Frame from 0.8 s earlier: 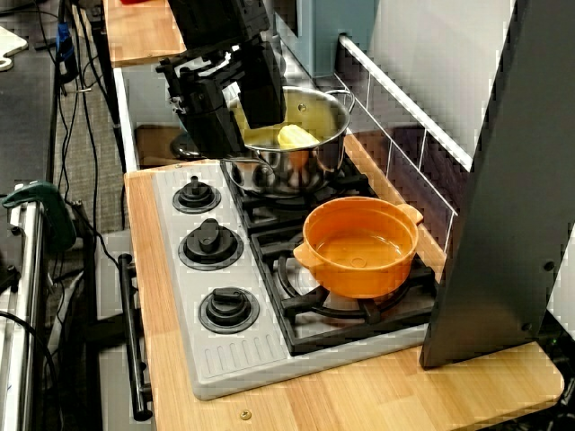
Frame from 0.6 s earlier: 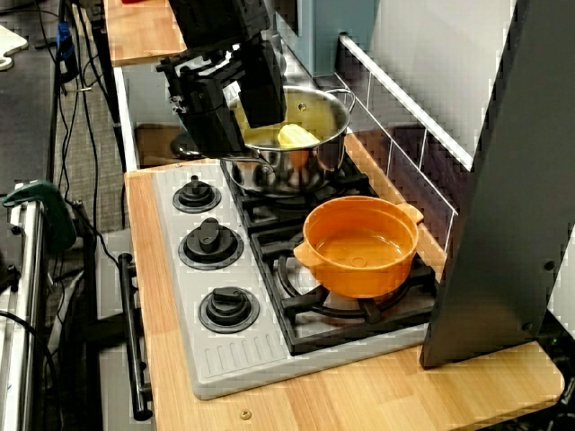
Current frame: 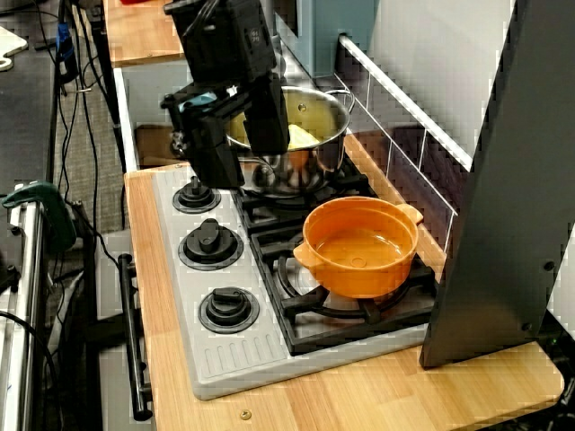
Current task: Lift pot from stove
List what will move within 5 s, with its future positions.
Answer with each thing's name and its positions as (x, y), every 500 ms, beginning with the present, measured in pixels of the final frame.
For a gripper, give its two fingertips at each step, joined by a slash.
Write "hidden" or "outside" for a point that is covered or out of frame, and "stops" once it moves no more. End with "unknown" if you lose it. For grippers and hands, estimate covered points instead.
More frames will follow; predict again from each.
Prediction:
orange pot: (359, 247) (359, 247) (359, 247) (359, 247) (359, 247) (359, 247) (359, 247) (359, 247) (359, 247) (360, 238) (363, 224)
robot gripper: (226, 186)/(270, 152) (252, 209)/(305, 181) (257, 193)/(321, 180) (261, 184)/(329, 176) (273, 187)/(339, 180) (283, 189)/(350, 187) (289, 191)/(357, 197) (283, 209)/(346, 217) (281, 221)/(345, 228) (290, 226)/(334, 230) (301, 228)/(323, 229)

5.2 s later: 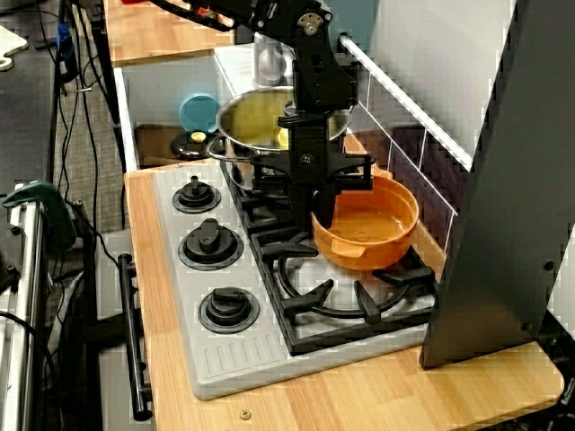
orange pot: (365, 221) (364, 215) (363, 209) (359, 197) (355, 182) (350, 167) (347, 154) (348, 142) (349, 136) (347, 128) (346, 112)
robot gripper: (304, 228)/(323, 227) (302, 219)/(322, 217) (300, 209)/(321, 207) (296, 196)/(317, 194) (290, 180)/(311, 179) (284, 164)/(305, 164) (280, 150)/(303, 150) (280, 139)/(303, 139) (280, 132)/(304, 132) (278, 124)/(301, 124) (275, 110)/(300, 110)

